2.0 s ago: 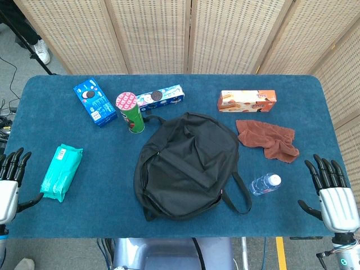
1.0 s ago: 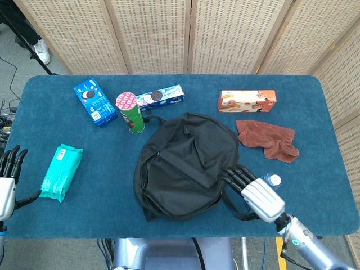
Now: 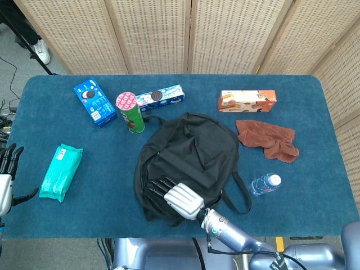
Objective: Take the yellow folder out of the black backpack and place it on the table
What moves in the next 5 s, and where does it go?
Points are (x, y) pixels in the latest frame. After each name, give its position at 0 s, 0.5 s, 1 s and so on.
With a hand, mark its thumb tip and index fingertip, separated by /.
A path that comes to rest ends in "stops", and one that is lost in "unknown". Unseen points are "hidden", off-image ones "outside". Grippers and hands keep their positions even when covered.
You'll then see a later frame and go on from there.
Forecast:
left robot hand: (38, 188)/(23, 147) (37, 188)/(21, 147) (37, 188)/(22, 147) (53, 187)/(45, 147) (85, 186)/(89, 149) (121, 197)/(138, 167) (141, 201)/(158, 174) (159, 197)/(175, 176) (169, 190)/(178, 172) (172, 186)/(179, 169) (176, 182)/(182, 166)
right robot hand: (170, 224)/(146, 190) (168, 207)/(152, 177) (174, 191)/(166, 175) (176, 183)/(168, 166) (176, 162)/(168, 145) (175, 154)/(168, 136) (177, 151)/(169, 134) (173, 150)/(166, 133) (173, 150)/(165, 133) (174, 147)/(166, 130) (176, 147)/(169, 130)

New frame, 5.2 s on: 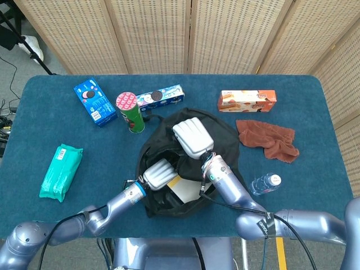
yellow and white folder: (191, 177) (191, 176) (192, 174) (194, 172) (195, 170) (194, 168) (182, 169) (150, 163) (104, 152) (75, 148) (76, 159)
left robot hand: (177, 181)/(183, 165) (177, 180)/(183, 165) (176, 177)/(181, 163) (177, 174)/(181, 162) (178, 172)/(183, 161) (178, 170)/(183, 161) (165, 167)/(173, 161) (132, 161)/(141, 153) (82, 155)/(92, 145) (51, 156)/(60, 142) (42, 165)/(52, 141)
right robot hand: (177, 147)/(170, 129) (178, 147)/(170, 129) (181, 145)/(172, 128) (182, 145)/(174, 128) (184, 144)/(176, 127) (188, 142)/(180, 125) (198, 138)/(191, 120) (209, 137)/(203, 120) (212, 144)/(205, 125) (206, 158)/(196, 138) (206, 179)/(189, 156)

